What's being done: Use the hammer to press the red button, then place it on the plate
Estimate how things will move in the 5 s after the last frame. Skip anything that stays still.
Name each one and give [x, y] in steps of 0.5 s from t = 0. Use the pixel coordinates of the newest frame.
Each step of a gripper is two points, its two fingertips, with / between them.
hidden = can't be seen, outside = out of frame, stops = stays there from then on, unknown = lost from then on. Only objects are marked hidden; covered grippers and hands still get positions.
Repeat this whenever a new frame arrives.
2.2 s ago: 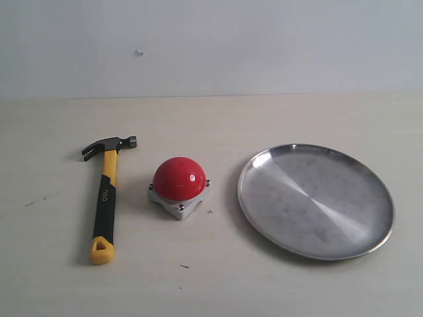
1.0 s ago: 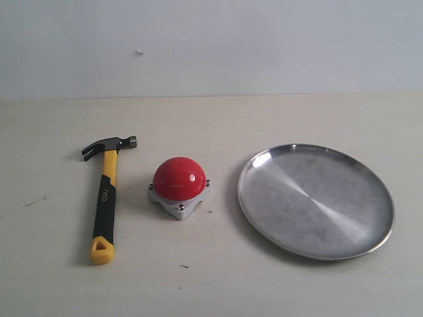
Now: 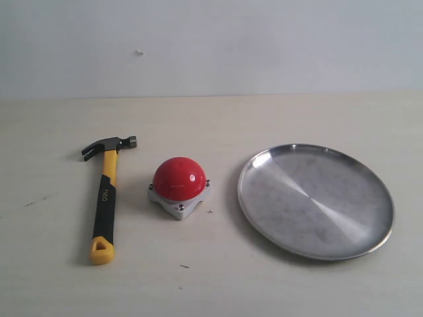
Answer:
black and yellow hammer: [106, 195] [106, 195] [106, 195] [106, 195] [106, 195] [106, 195] [106, 195] [99, 194] [89, 179] [84, 156] [82, 183]
robot's left gripper: outside outside outside outside [80, 139]/[90, 139] [95, 153]/[133, 153] [100, 175]/[136, 175] [103, 173]/[120, 173] [102, 154]/[118, 155] [96, 147]/[113, 148] [87, 170]/[105, 170]

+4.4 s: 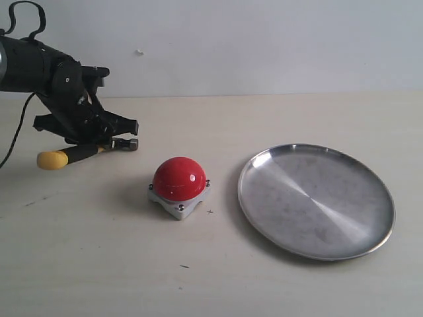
black and yellow hammer: [85, 151] [82, 177] [80, 204] [80, 216] [89, 165] [101, 124] [120, 128] [124, 134] [114, 129] [100, 114] [87, 97]
robot's left gripper: [97, 146]/[114, 146] [86, 165]/[104, 165] [89, 196]/[107, 197] [89, 196]/[107, 197] [90, 151]/[108, 153] [103, 101]/[123, 107] [123, 71]/[146, 74] [96, 73]/[120, 73] [122, 89]/[145, 94] [125, 69]/[149, 73] [97, 32]/[125, 32]

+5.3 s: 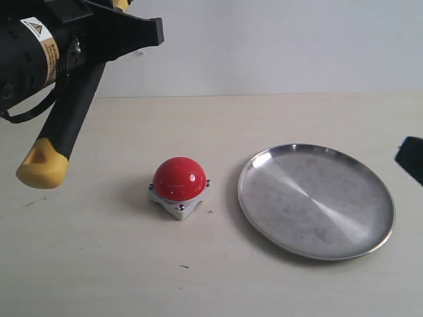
black and yellow hammer: [79, 83] [71, 81] [73, 81] [69, 76] [65, 72] [62, 69] [60, 68] [60, 69] [60, 69] [62, 69] [68, 68]
robot's left gripper: [94, 16]/[122, 15] [92, 8]/[121, 8] [94, 8]/[122, 8] [96, 9]/[125, 9] [81, 11]/[109, 6] [55, 3]/outside [55, 3]/outside [73, 9]/[101, 4] [70, 8]/[98, 2] [57, 6]/outside [68, 9]/[95, 2]
robot's right gripper: [398, 154]/outside [307, 169]/[332, 179] [269, 203]/[287, 218] [238, 164]/[255, 179] [186, 88]/[215, 103] [212, 14]/[244, 48] [112, 127]/[147, 143] [77, 138]/[123, 120] [66, 97]/[119, 96] [49, 87]/[102, 98] [35, 86]/[89, 99]

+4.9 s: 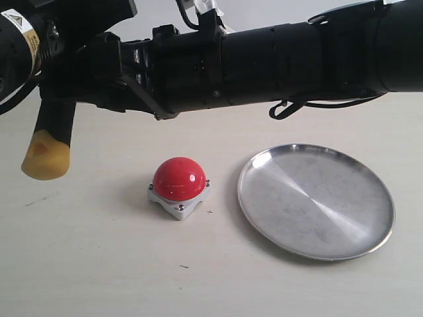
black and yellow hammer: [65, 69] [79, 67] [87, 70] [95, 72] [103, 74] [100, 84] [116, 82] [167, 47] [209, 19] [197, 22] [186, 12]
robot's left gripper: [61, 8]/[88, 1] [91, 9]/[117, 2] [106, 13]/[133, 7] [94, 5]/outside [92, 3]/outside outside outside outside outside/[36, 5] [97, 73]/[137, 64] [142, 23]/[152, 13]
robot's right gripper: [35, 86]/[89, 99] [35, 87]/[89, 99] [47, 91]/[84, 99] [66, 94]/[92, 101] [64, 94]/[90, 101] [65, 99]/[90, 104] [101, 99]/[123, 101] [180, 33]/[189, 42] [201, 19]/[208, 23] outside [172, 7]/[180, 7]

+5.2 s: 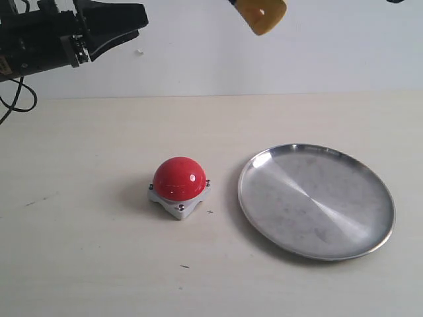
black and yellow hammer: [182, 0] [195, 0] [225, 0] [243, 0] [244, 5] [227, 19] [225, 35] [226, 34] [227, 28] [228, 24] [230, 20]
robot's left gripper: [141, 25]/[151, 13] [139, 18]/[149, 5] [141, 25]/[151, 13] [141, 25]/[151, 13] [141, 25]/[151, 13] [141, 25]/[151, 13] [141, 25]/[151, 13] [160, 19]/[172, 10] [191, 37]/[199, 33] [193, 42]/[199, 34] [188, 26]/[196, 3]
robot's right gripper: outside outside outside [218, 3]/[236, 9] outside/[256, 3] outside [205, 56]/[212, 67] [211, 32]/[217, 47] [209, 33]/[215, 47] [208, 26]/[214, 41] [212, 16]/[218, 32]

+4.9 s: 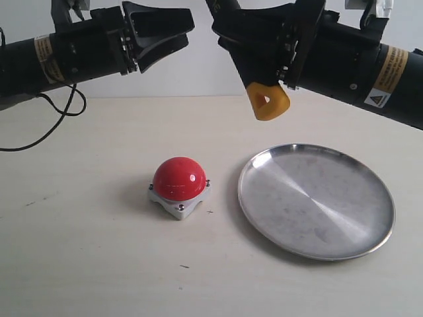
black and yellow hammer: [229, 21] [231, 18] [230, 20] [229, 21] [223, 26] [218, 30] [215, 34] [202, 53] [161, 81] [110, 113] [81, 165]
robot's left gripper: [189, 33]/[197, 14] [208, 10]/outside outside outside outside outside outside [230, 29]/[245, 29] [189, 52]/[200, 58] [132, 76]/[145, 81] [97, 157]/[111, 164]
robot's right gripper: [211, 18]/[217, 34] [214, 15]/[219, 31] [211, 19]/[217, 35] [211, 19]/[216, 34] [199, 24]/[205, 38] [197, 23]/[203, 36] [196, 24]/[203, 36] [189, 61]/[211, 76] [222, 64]/[254, 71] [313, 23]/[348, 20] [370, 111]/[371, 111]

